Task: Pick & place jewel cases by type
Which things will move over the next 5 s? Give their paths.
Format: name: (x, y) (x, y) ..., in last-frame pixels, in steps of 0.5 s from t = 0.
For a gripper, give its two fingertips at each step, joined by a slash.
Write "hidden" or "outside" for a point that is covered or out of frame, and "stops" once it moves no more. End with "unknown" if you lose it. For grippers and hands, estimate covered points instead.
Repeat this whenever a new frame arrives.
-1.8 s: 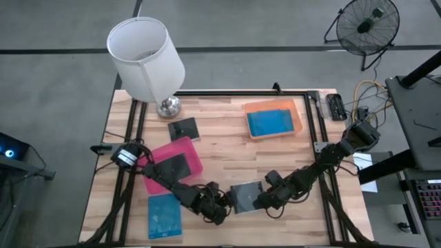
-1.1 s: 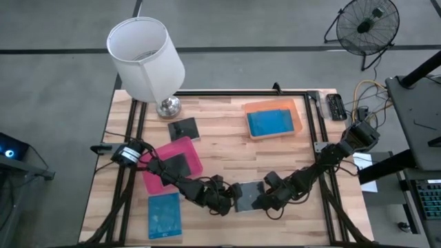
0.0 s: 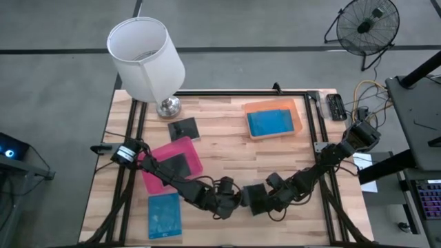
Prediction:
black jewel case: (258, 199) (256, 200) (256, 200) (256, 200) (255, 200) (257, 200) (259, 198) (258, 196) (257, 193) (258, 192) (254, 190)
robot's left gripper: (248, 196)/(256, 195) (247, 197)/(254, 196) (246, 197)/(254, 197) (241, 197)/(250, 196) (242, 197)/(250, 196) (246, 198)/(254, 198) (252, 194)/(259, 194) (254, 191)/(261, 191) (257, 187)/(263, 187) (259, 187)/(265, 187) (262, 190)/(268, 189)

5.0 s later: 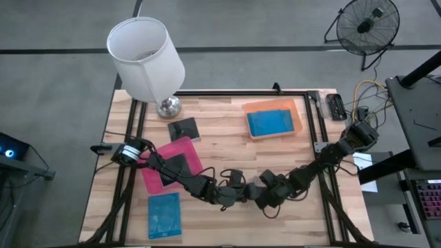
black jewel case: (254, 190) (245, 189) (245, 190) (243, 191) (241, 193) (239, 193) stops
robot's left gripper: (262, 190)/(268, 189) (263, 191)/(268, 190) (263, 190)/(268, 190) (254, 185)/(261, 185) (250, 181)/(258, 184) (234, 191)/(242, 196) (221, 193)/(229, 199) (214, 190)/(219, 194) (213, 191)/(219, 194) (220, 197)/(227, 197) (218, 197)/(226, 197)

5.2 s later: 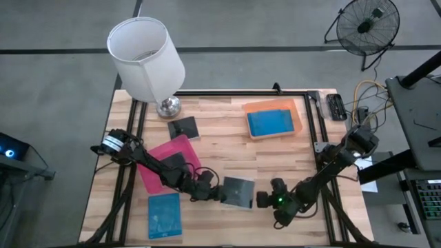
black jewel case: (237, 193) (238, 192) (238, 192) (238, 192) (238, 192) (238, 193) (237, 195) (236, 193) (235, 189) (234, 185) (233, 183)
robot's left gripper: (218, 198)/(226, 198) (219, 199)/(226, 199) (220, 199)/(226, 200) (220, 195)/(227, 196) (225, 192)/(232, 193) stops
robot's right gripper: (257, 200)/(263, 200) (250, 205)/(256, 205) (249, 201)/(258, 201) (249, 195)/(257, 196) (247, 191)/(254, 191) (244, 192)/(252, 192) (243, 194)/(250, 194) (242, 190)/(249, 188) (240, 185)/(247, 184) (237, 179)/(244, 179) (232, 185)/(239, 184)

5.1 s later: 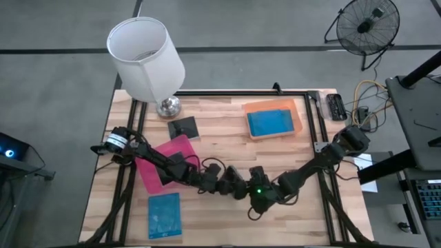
black jewel case: (232, 182) (232, 184) (232, 187) (233, 185) (239, 182) (243, 177) (243, 176) (243, 176) (241, 173) (228, 164) (203, 155)
robot's left gripper: (226, 190)/(233, 191) (226, 192)/(232, 194) (224, 196)/(231, 199) (228, 185)/(231, 189) (219, 166)/(217, 176) (222, 162)/(222, 171) (233, 176)/(232, 185) (235, 177)/(234, 180) (233, 178)/(233, 178) (219, 167)/(219, 167) (196, 158)/(196, 158)
robot's right gripper: (232, 184)/(239, 183) (233, 186)/(238, 184) (236, 186)/(237, 186) (238, 184)/(238, 184) (248, 180)/(248, 180) (253, 174)/(253, 174) (253, 174)/(253, 174) (253, 175)/(253, 174) (256, 173)/(256, 170) (274, 159)/(273, 155) (274, 159)/(273, 155)

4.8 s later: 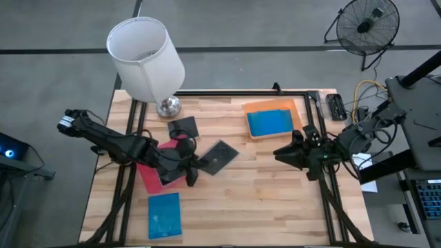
black jewel case: (217, 158) (192, 154) (182, 157) (173, 159) (170, 161) (170, 162) (170, 163) stops
robot's left gripper: (209, 162)/(209, 162) (183, 157)/(183, 157) (171, 160)/(171, 160) (164, 162)/(164, 162) (163, 165)/(163, 165) (164, 167)/(164, 167) (162, 167)/(164, 171) (159, 170)/(164, 181) (165, 168)/(173, 180) (175, 146)/(188, 152) (183, 121)/(197, 123)

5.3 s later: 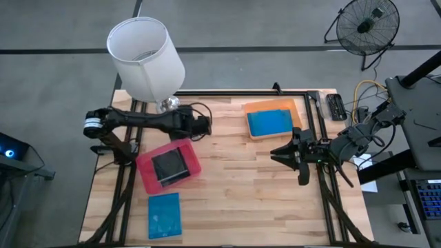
black jewel case: (184, 131) (184, 131) (184, 131) (188, 131) (198, 130) (208, 132) (215, 138) (219, 142) (219, 142) (221, 145) (226, 156)
robot's left gripper: (187, 118)/(199, 118) (182, 125)/(194, 123) (177, 122)/(189, 121) (178, 124)/(189, 123) (191, 123)/(203, 124) (213, 130)/(225, 133) (226, 143)/(237, 146) (227, 154)/(238, 157) (225, 149)/(236, 153) (226, 155)/(238, 157) (230, 170)/(242, 173)

